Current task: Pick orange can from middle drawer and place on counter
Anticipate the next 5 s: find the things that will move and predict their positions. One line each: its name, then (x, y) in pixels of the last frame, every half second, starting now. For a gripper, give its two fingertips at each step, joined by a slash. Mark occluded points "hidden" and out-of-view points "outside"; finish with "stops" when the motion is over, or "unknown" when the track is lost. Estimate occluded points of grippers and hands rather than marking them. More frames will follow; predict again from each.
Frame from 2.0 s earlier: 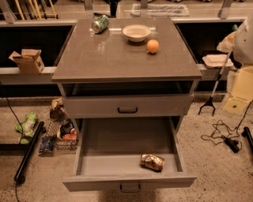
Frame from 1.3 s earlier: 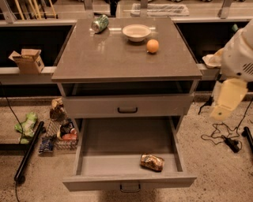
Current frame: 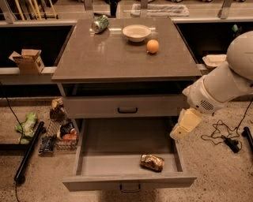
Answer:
robot gripper with yellow fingers: (172, 138)/(183, 93) (164, 146)/(173, 104) (155, 155)/(162, 116) (149, 160)/(157, 125) (149, 161)/(156, 129) (152, 163)/(159, 133) (156, 165)/(163, 138) (155, 167)/(162, 142) (154, 168)/(160, 144) (153, 167)/(158, 147) (152, 165)/(157, 149)

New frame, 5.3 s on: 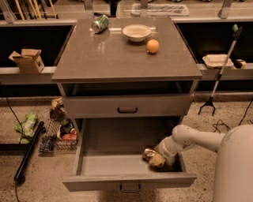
orange-gold soda can: (154, 157) (154, 157) (155, 156) (158, 150) (161, 146) (162, 142) (164, 135) (167, 124) (169, 116) (170, 106) (170, 89)
robot gripper with yellow fingers: (151, 164)/(155, 151) (152, 163)/(156, 150) (153, 162)/(156, 149) (156, 156)/(159, 143) (158, 152)/(161, 139) (159, 149)/(162, 135) (162, 142)/(164, 127) (164, 132)/(167, 115) (166, 124)/(169, 107) (167, 114)/(170, 96) (168, 98)/(170, 79)

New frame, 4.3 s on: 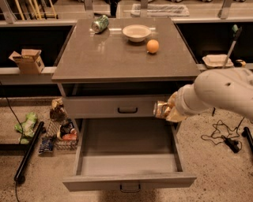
orange-gold soda can: (170, 112) (170, 95) (170, 78) (170, 63) (167, 53) (165, 47) (165, 49) (164, 50) (164, 51) (163, 53) (162, 54)
robot gripper with yellow fingers: (167, 120)/(170, 102) (168, 103)/(170, 85) (168, 87)/(169, 68) (167, 71)/(168, 52) (165, 61)/(166, 43) (163, 55)/(165, 39) (162, 56)/(165, 40) (162, 57)/(165, 41) (161, 58)/(165, 43) (161, 59)/(165, 44) (161, 63)/(164, 41)

